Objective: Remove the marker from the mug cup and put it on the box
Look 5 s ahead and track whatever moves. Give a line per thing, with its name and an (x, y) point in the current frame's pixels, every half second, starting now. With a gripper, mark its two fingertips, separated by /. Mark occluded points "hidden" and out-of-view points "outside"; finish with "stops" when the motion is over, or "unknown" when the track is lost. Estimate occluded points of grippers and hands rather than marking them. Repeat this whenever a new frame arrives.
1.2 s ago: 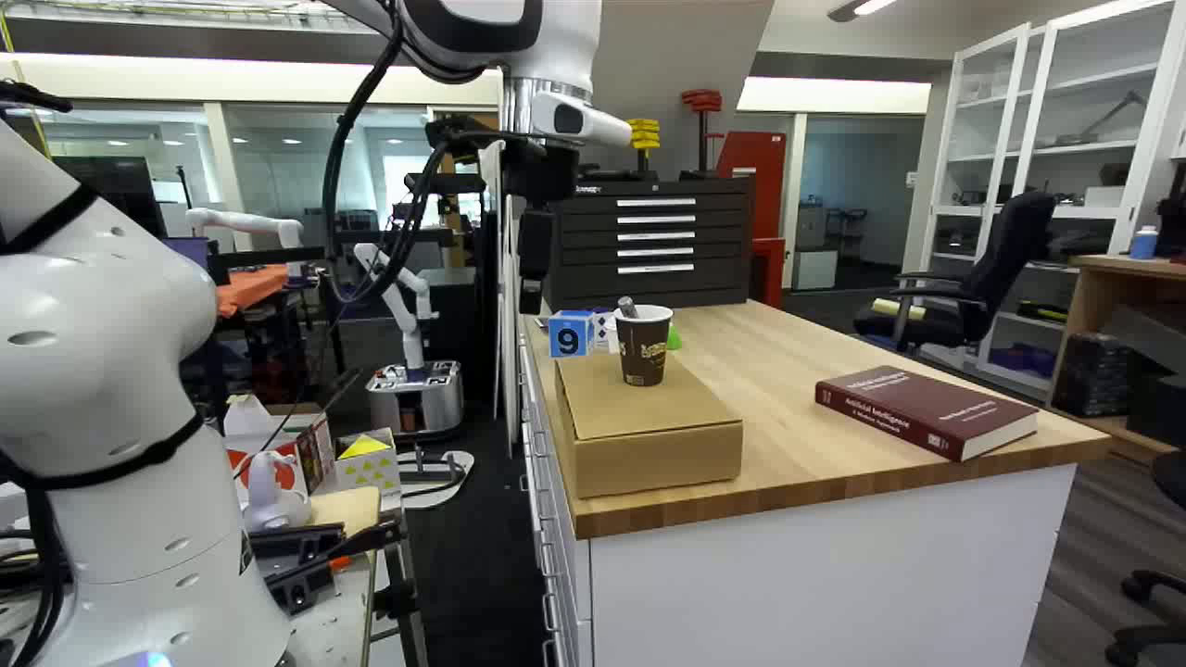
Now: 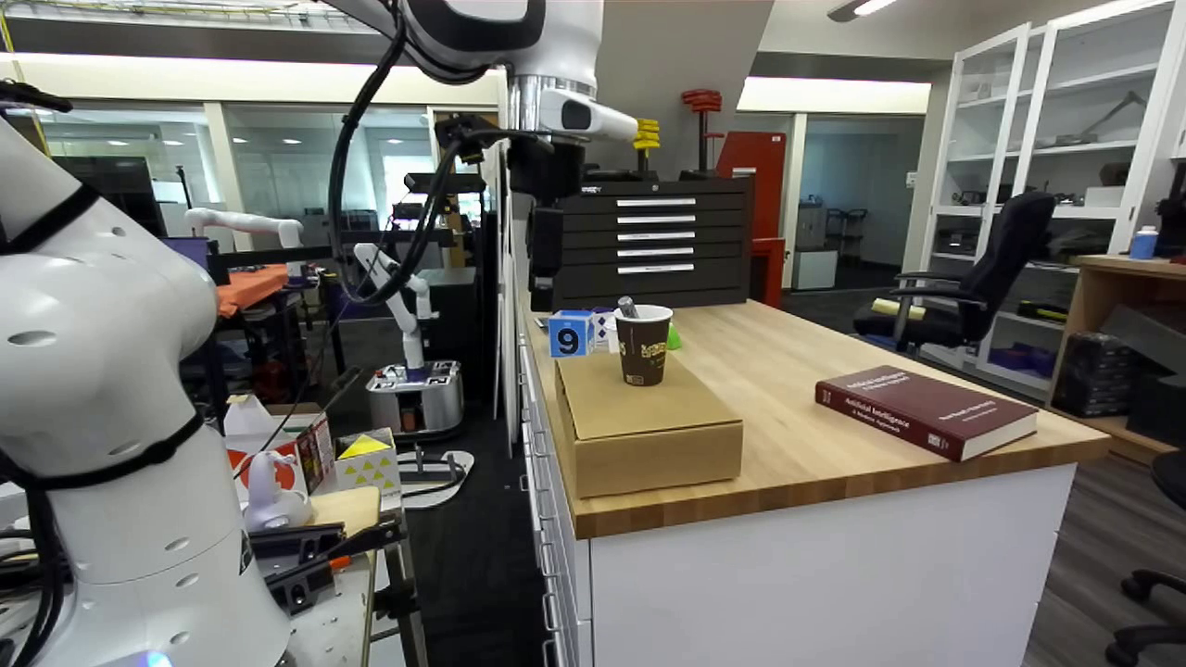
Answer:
gray marker with black cap: (641, 339) (641, 339) (641, 339) (641, 339) (641, 339) (641, 339) (641, 339) (644, 339) (643, 325) (640, 303) (636, 282)
gripper: (544, 310)/(539, 292) (593, 294)/(571, 280) (602, 280)/(572, 270) (632, 283)/(594, 276) (656, 303)/(614, 295) (659, 306)/(618, 298) (660, 309)/(619, 300) (653, 313)/(618, 304) (633, 315)/(619, 312) (627, 309)/(617, 306) (627, 268)/(617, 268)

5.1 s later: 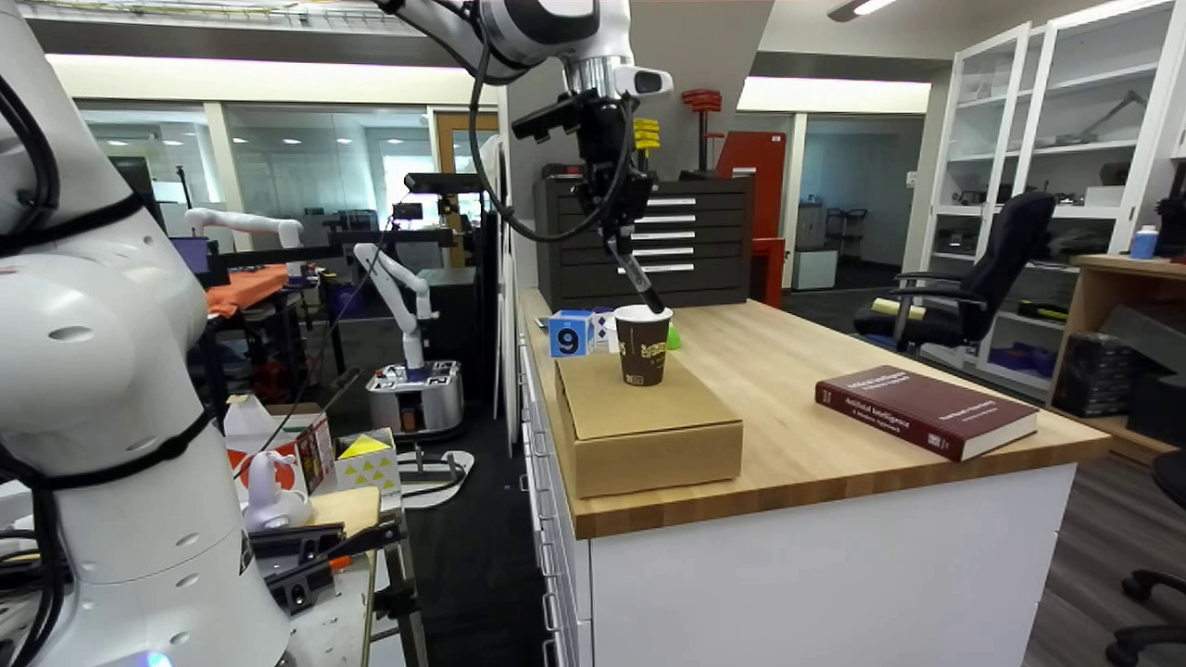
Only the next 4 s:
gray marker with black cap: (636, 276) (649, 292) (663, 308) (676, 325) (664, 357) (656, 370) (636, 382) (620, 393) (625, 396)
gripper: (626, 255)/(615, 255) (629, 215)/(619, 217) (648, 266)/(638, 266) (660, 300)/(650, 299) (650, 337)/(640, 335) (641, 351)/(631, 348) (602, 393)/(592, 389) (599, 401)/(575, 388) (604, 398)/(571, 381)

